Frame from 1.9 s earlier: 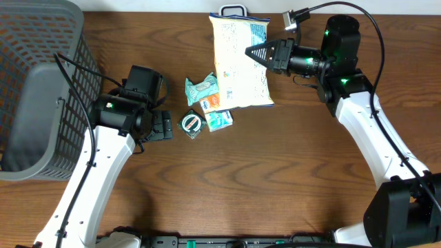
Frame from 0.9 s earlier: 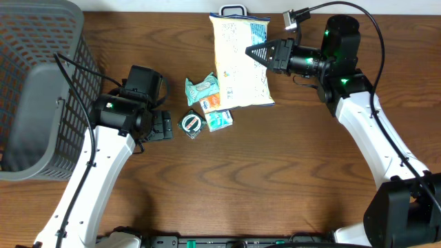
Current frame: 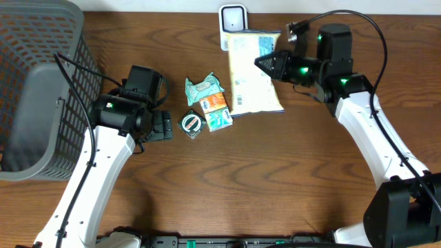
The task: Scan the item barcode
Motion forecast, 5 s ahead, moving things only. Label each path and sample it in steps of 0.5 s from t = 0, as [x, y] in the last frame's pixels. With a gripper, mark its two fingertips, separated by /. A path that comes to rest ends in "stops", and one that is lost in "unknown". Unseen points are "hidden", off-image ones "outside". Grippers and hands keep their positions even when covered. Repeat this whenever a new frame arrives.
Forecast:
yellow snack bag: [253, 72] [309, 73] [300, 92] [292, 107] [292, 106] [291, 104] [286, 104] [285, 104] [284, 98] [281, 63] [274, 61]
robot's right gripper: [257, 61]/[257, 61] [305, 67]/[305, 67] [295, 92]/[299, 91] [267, 75]/[286, 71] [284, 94]/[307, 91] [289, 102]/[290, 102] [286, 93]/[297, 92] [278, 103]/[301, 100] [283, 103]/[284, 103] [277, 69]/[278, 69] [268, 67]/[272, 67]

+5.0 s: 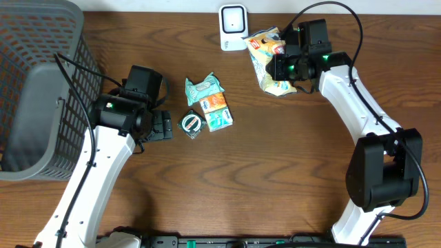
yellow snack bag: [274, 61] [271, 55] [249, 22] [238, 4] [233, 10] [284, 13] [338, 23] [390, 54] stops
robot's right gripper: [268, 67]/[272, 67] [268, 60]/[269, 60] [246, 10]/[247, 10] outside [227, 4]/[227, 3] [244, 6]/[245, 6] [349, 25]/[350, 25] [372, 47]/[399, 47] [313, 51]/[333, 50] [231, 83]/[249, 77] [202, 111]/[230, 105]

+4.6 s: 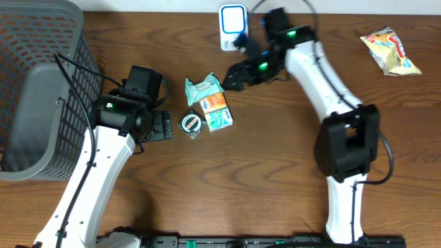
teal tissue pack: [219, 119] [219, 119] [219, 119] [219, 118] [219, 115] [229, 110] [228, 111] [230, 110] [231, 111] [232, 114] [236, 106]
robot's right gripper: [222, 87]/[241, 81] [197, 116]/[225, 109] [213, 112]/[240, 113] [224, 126]/[237, 128] [227, 120]/[238, 122] [234, 99]/[255, 103] [224, 108]/[244, 113] [227, 107]/[240, 111] [235, 111]/[236, 111] [235, 114]/[235, 114] [234, 102]/[234, 102]

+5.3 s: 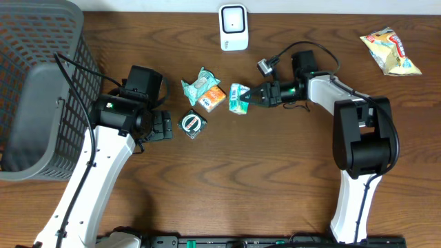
teal tissue pack: [239, 99] [244, 82] [245, 77] [242, 79] [236, 81] [229, 83] [236, 81] [262, 61] [254, 19] hidden hidden
robot's right gripper: [242, 97]/[242, 97] [247, 79]/[247, 79] [248, 74]/[248, 74] [243, 77]/[243, 77] [238, 78]/[238, 78] [231, 81]/[231, 81] [240, 77]/[240, 77] [264, 54]/[264, 54] [255, 16]/[255, 16] [234, 6]/[234, 6] [243, 16]/[243, 16]

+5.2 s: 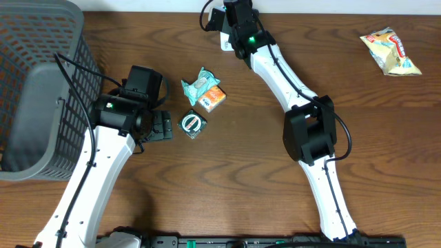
robot's right gripper: [242, 16]/[242, 16] [247, 8]/[247, 8] [360, 27]/[360, 27] [360, 53]/[394, 47] [286, 40]/[308, 37] [225, 73]/[244, 71] [215, 100]/[230, 102] [212, 97]/[224, 103] [233, 106]/[233, 106] [217, 81]/[235, 88] [206, 95]/[217, 100]

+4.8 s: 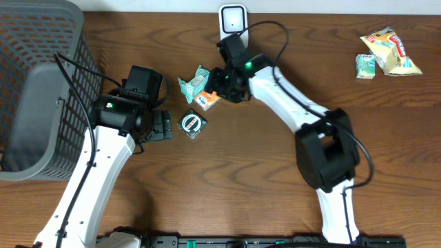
orange tissue pack: [207, 98] [207, 99] [219, 97] [240, 82] [256, 69] [255, 75] [248, 82] [245, 82] stops
robot's right gripper: [205, 89]/[220, 95] [208, 97]/[215, 100] [223, 103]/[223, 103] [241, 79]/[241, 79] [262, 65]/[262, 65] [263, 74]/[263, 74] [246, 83]/[246, 83] stops

